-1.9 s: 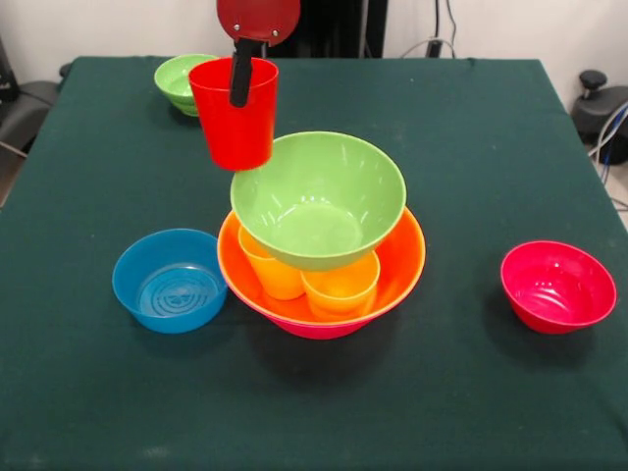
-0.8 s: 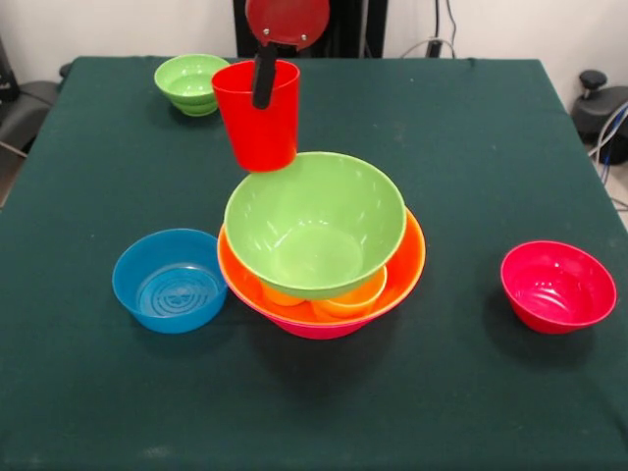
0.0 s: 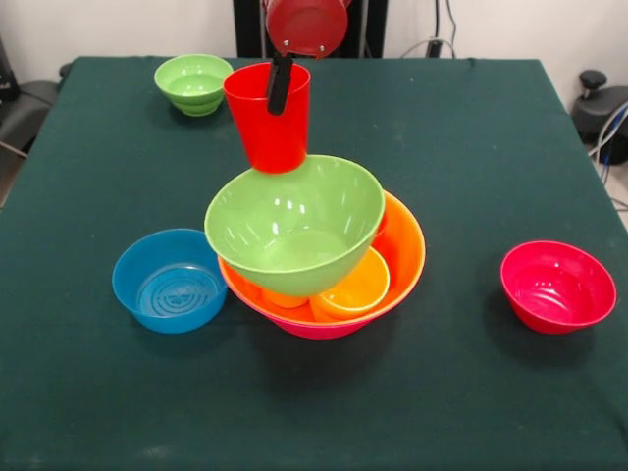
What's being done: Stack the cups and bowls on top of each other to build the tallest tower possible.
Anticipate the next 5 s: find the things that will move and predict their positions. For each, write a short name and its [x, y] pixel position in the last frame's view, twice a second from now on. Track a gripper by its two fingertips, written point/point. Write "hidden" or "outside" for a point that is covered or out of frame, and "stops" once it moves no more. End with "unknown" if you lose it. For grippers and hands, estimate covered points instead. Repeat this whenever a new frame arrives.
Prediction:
red cup: [270, 116] [271, 113] [273, 104] [273, 91] [275, 81] [277, 78] [277, 78] [239, 94] [190, 131] [179, 153] [186, 164]
large green bowl: [295, 225] [296, 225] [289, 243] [289, 242] [289, 241] [289, 241] [289, 241] [289, 241] [289, 241] [291, 242] [295, 243]
robot gripper: [275, 112]/[279, 90] [274, 106]/[279, 85] [274, 90]/[279, 71] [273, 72]/[278, 55] [274, 61]/[279, 45] [277, 59]/[281, 43] [276, 58]/[280, 43] [234, 75]/[242, 58] [180, 117]/[194, 96] [176, 152]/[191, 127] [186, 168]/[200, 140]

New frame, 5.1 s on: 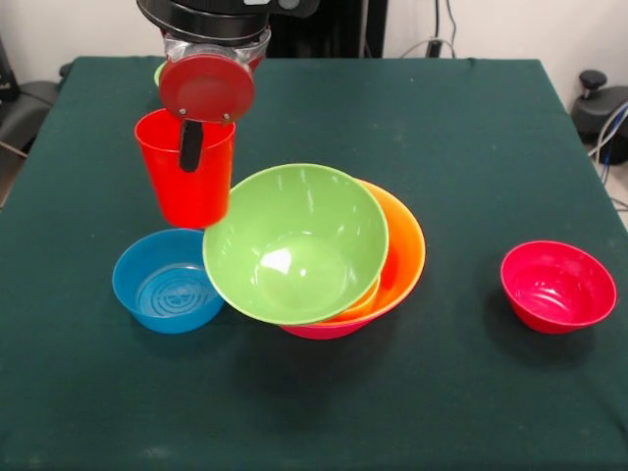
red cup: [187, 166] [201, 169] [201, 154] [203, 179] [217, 204] [228, 231] [228, 238] [230, 235] [241, 219] [259, 201] [266, 195]
robot gripper: [188, 170]/[202, 141] [196, 168]/[209, 139] [196, 152]/[209, 126] [201, 179]/[214, 149] [218, 208]/[229, 176] [231, 236]/[239, 201] [229, 245]/[238, 210] [232, 242]/[241, 207] [243, 226]/[251, 192] [261, 207]/[266, 175] [267, 202]/[272, 170]

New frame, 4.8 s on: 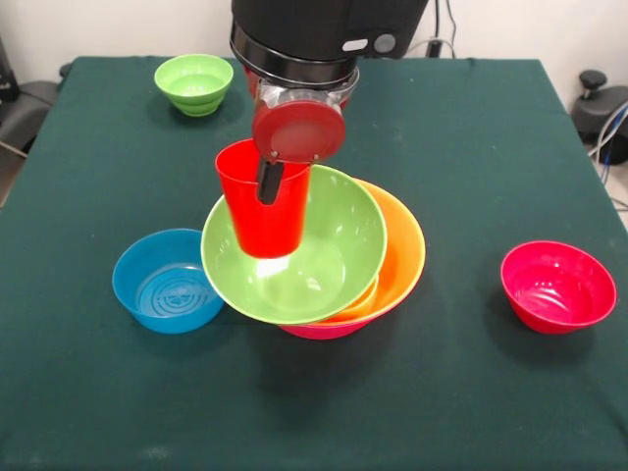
red cup: [265, 196] [267, 194] [272, 209] [275, 205] [280, 194] [283, 187] [283, 186] [313, 185] [338, 184] [334, 179] [304, 170]
large green bowl: [293, 243] [293, 243] [293, 243] [292, 236] [291, 231] [288, 233] [284, 235] [292, 228] [302, 221] [311, 218] [302, 216]
robot gripper: [266, 202]/[271, 171] [268, 201]/[273, 170] [274, 215]/[278, 184] [275, 209]/[279, 179] [279, 196]/[282, 168] [281, 187]/[284, 160] [280, 185]/[283, 158] [319, 186]/[319, 158] [352, 185]/[350, 157] [349, 178]/[346, 151] [307, 166]/[308, 139]

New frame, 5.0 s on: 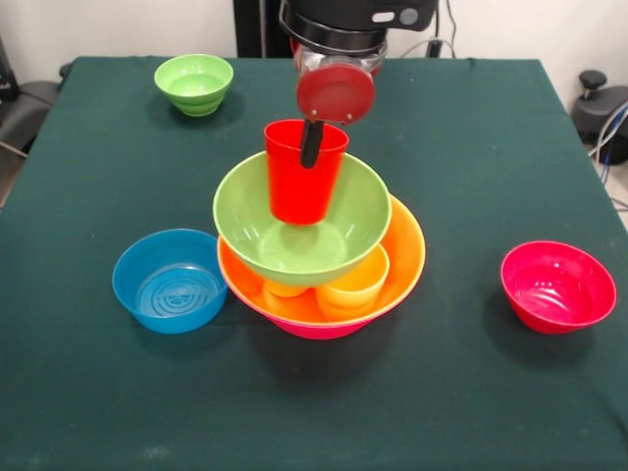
red cup: [304, 170] [302, 164] [302, 165] [309, 166] [326, 167] [333, 167] [335, 166] [336, 166] [335, 165] [325, 157] [307, 150]
large green bowl: [302, 216] [298, 214] [298, 214] [295, 212] [294, 206] [293, 206] stops
robot gripper: [307, 166]/[308, 139] [304, 160]/[306, 134] [306, 161]/[308, 135] [320, 163]/[320, 137] [349, 164]/[346, 139] [358, 164]/[355, 139] [360, 163]/[357, 137] [360, 162]/[357, 136] [356, 161]/[354, 135] [337, 152]/[336, 127] [314, 144]/[316, 119]

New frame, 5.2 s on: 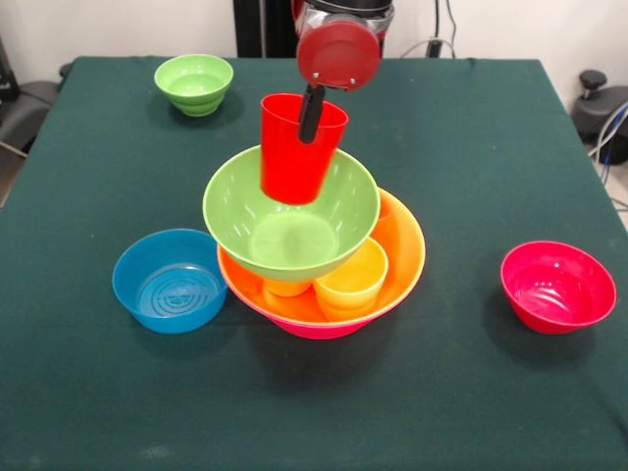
red cup: [299, 148] [278, 147] [258, 160] [260, 184] [266, 187] [273, 183] [279, 180] [286, 194] [265, 238] [253, 263] [243, 261]
large green bowl: [291, 211] [291, 211] [291, 211] [291, 211] [291, 211] [291, 211] [291, 211] [290, 211] [280, 219] [270, 233] [270, 233]
robot gripper: [306, 141]/[308, 117] [281, 139]/[285, 115] [259, 154]/[265, 129] [263, 181]/[269, 152] [269, 184]/[274, 155] [278, 180]/[281, 150] [285, 175]/[288, 146] [292, 182]/[290, 147] [294, 189]/[290, 148] [292, 187]/[288, 146] [291, 183]/[287, 141]

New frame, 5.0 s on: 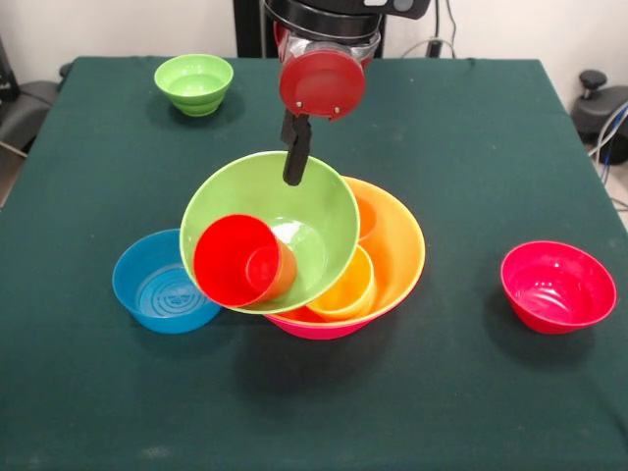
red cup: [243, 261] [248, 263] [248, 263] [248, 263] [248, 263] [248, 263] [248, 263] [248, 263] [249, 264] [254, 270] [256, 272]
robot gripper: [291, 183]/[287, 141] [291, 173]/[287, 133] [290, 165]/[286, 124] [283, 162]/[282, 122] [275, 167]/[289, 129] [276, 168]/[302, 132] [279, 165]/[307, 130] [275, 186]/[302, 151] [283, 204]/[308, 169] [286, 207]/[312, 172] [286, 207]/[313, 172]

